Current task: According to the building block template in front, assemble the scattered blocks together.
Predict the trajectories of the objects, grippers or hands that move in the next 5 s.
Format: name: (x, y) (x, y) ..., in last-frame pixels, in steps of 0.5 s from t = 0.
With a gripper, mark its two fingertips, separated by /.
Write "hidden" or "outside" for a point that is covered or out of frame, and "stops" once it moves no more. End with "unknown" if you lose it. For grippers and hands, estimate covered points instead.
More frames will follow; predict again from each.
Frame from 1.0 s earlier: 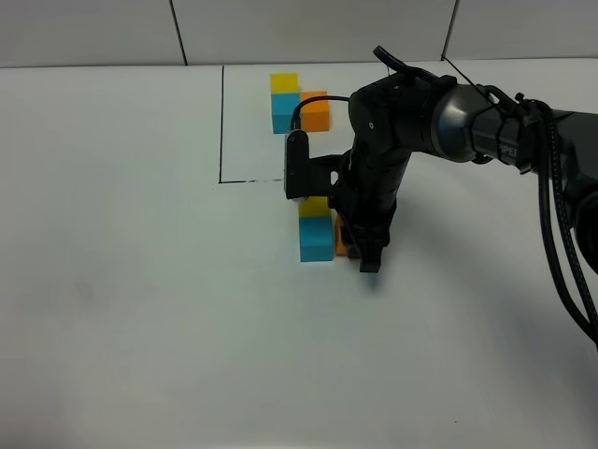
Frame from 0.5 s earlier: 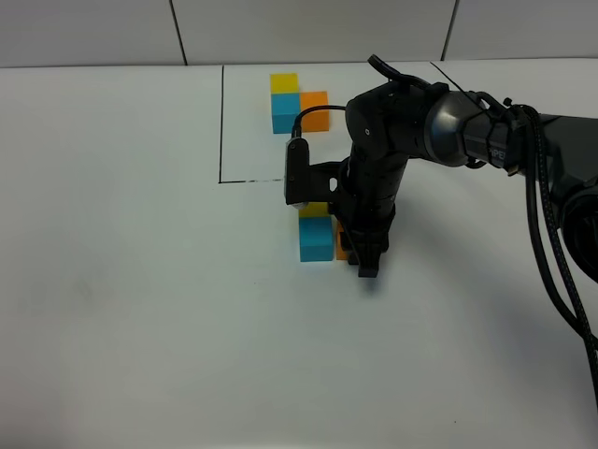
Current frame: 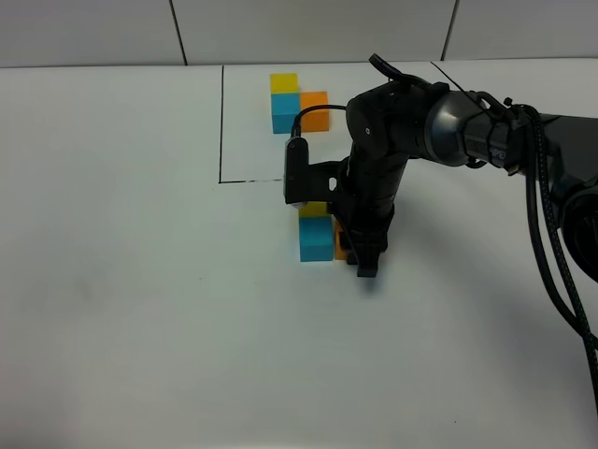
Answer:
black robot gripper: (354, 260)/(352, 226) (351, 260)/(349, 226) (351, 260)/(349, 226) (350, 263)/(349, 224) (354, 270)/(354, 214) (383, 247)/(381, 218) (436, 220)/(431, 205) (523, 223)/(511, 204) outside outside outside

